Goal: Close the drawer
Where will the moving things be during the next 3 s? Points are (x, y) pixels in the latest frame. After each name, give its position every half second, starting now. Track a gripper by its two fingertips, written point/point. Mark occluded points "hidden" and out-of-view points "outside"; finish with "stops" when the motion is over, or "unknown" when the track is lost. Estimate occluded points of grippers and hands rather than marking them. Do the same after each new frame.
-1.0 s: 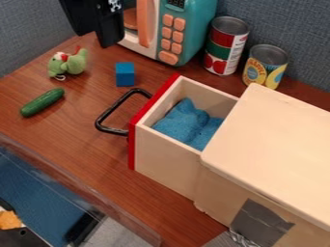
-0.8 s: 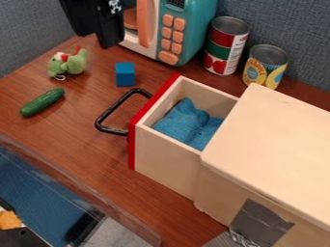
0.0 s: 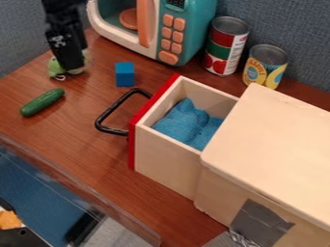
wooden drawer with red front and black handle: (183, 135) (183, 135) (183, 135) (184, 136) (202, 144) (223, 154) (244, 164)
black robot gripper: (75, 68)/(79, 50) (77, 89)/(90, 65) (96, 105)/(110, 81) (100, 113)/(117, 92) (116, 124)/(132, 103) (135, 134)/(150, 114) (154, 145)/(168, 125)

